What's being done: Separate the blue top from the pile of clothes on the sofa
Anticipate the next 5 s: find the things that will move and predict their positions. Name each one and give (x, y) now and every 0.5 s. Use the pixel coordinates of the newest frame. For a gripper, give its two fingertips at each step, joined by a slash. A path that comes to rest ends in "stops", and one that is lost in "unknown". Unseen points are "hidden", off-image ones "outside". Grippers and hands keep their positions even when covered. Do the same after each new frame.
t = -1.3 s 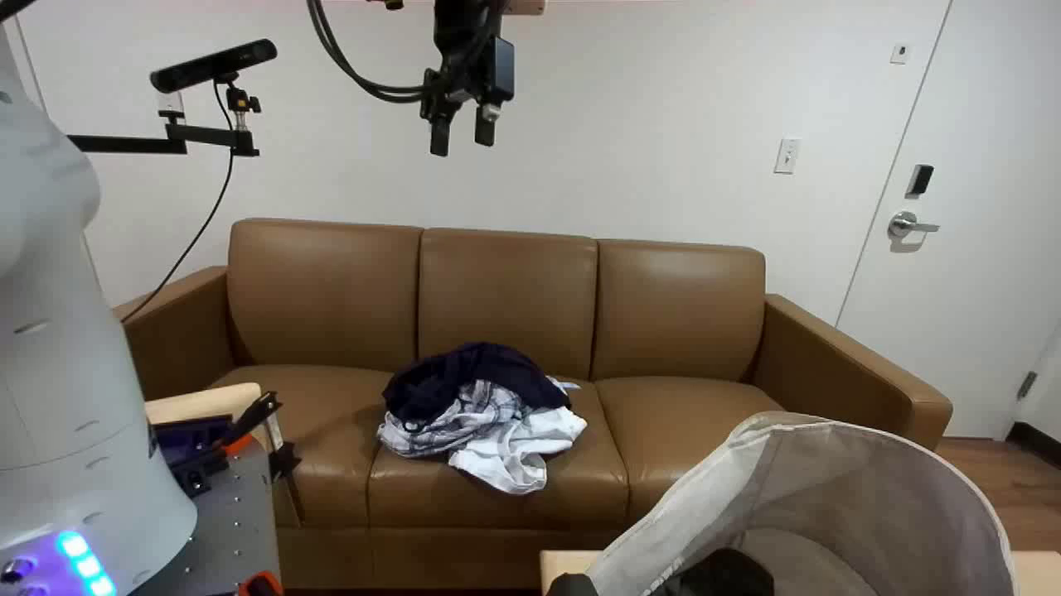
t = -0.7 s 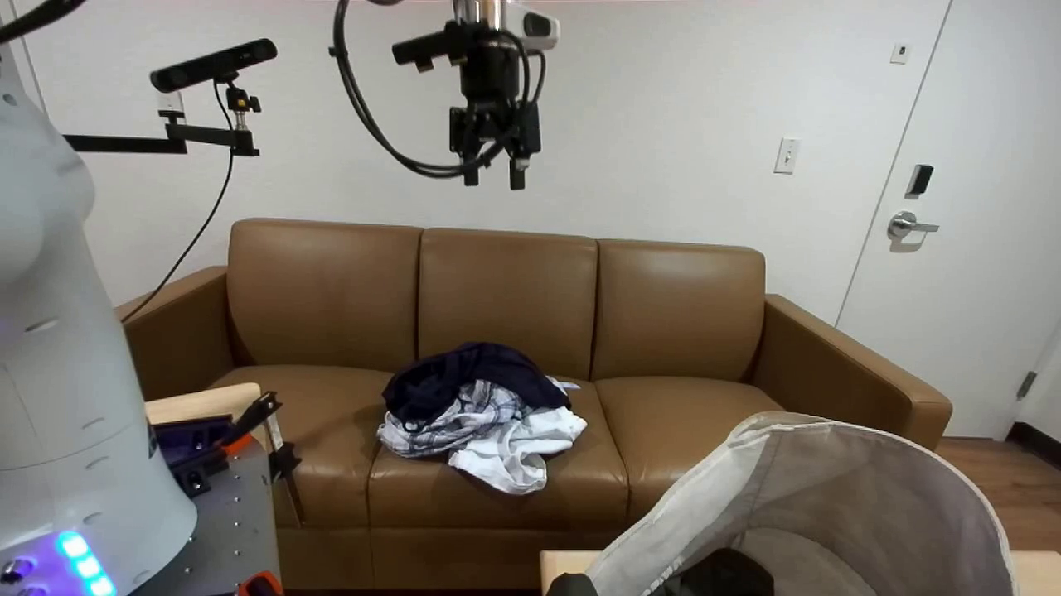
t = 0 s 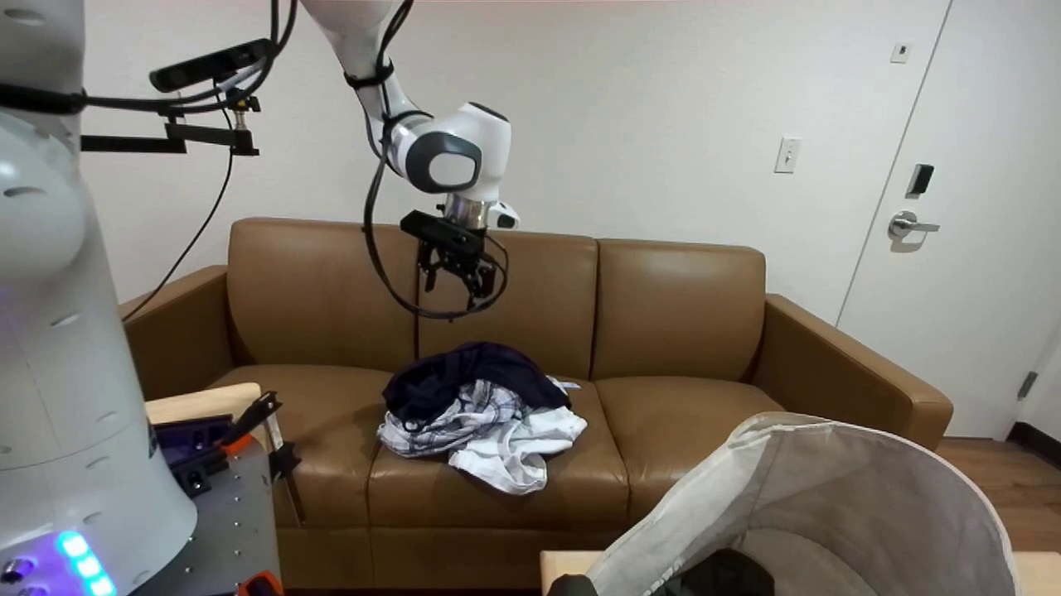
dark blue top: (472, 379) (472, 379) (472, 379) (472, 380) (472, 382) (473, 382) (475, 382) (501, 380) (556, 375) (611, 370) (600, 402)
black robot gripper: (428, 291)/(471, 308) (434, 289)/(475, 305) (428, 328)/(469, 341) (426, 347)/(465, 358) (425, 366)/(462, 376) (429, 378)/(459, 385) (443, 374)/(459, 378) (478, 362)/(486, 363) (535, 341)/(542, 340) (592, 319)/(599, 316) (577, 345)/(584, 343)

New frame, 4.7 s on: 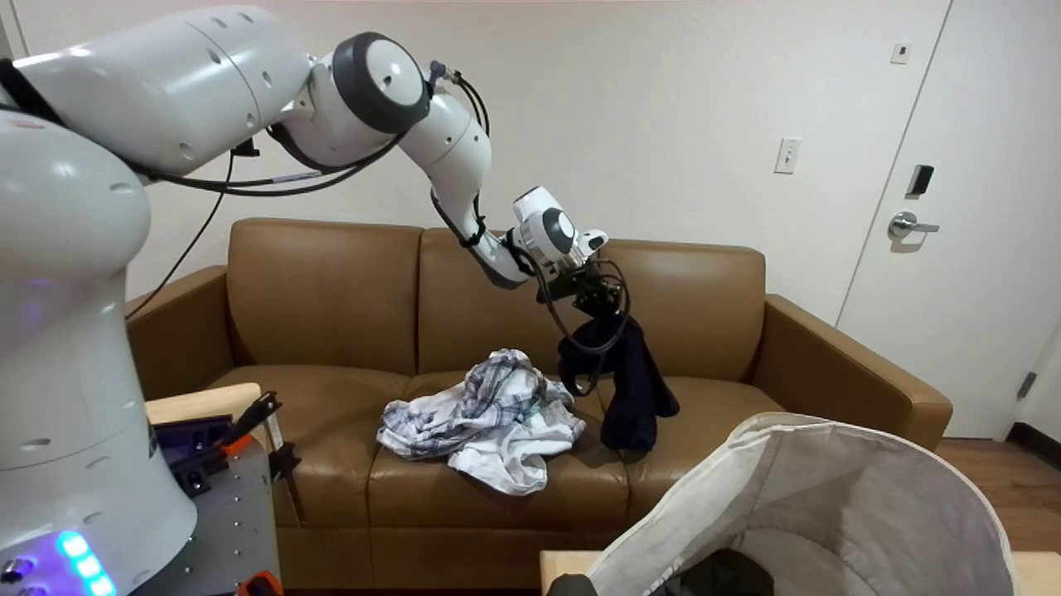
dark blue top: (623, 376) (591, 408) (574, 412) (562, 409) (564, 408) (566, 401) (567, 389) (567, 387) (572, 397) (578, 408) (582, 416)
black robot gripper: (605, 323)/(612, 320) (564, 350)/(571, 349) (528, 351)/(535, 353) (515, 354)/(521, 357) (524, 348)/(531, 351) (540, 336)/(547, 339) (556, 318)/(562, 320) (560, 315)/(566, 317) (548, 315)/(561, 322) (533, 316)/(553, 329) (506, 322)/(530, 339)

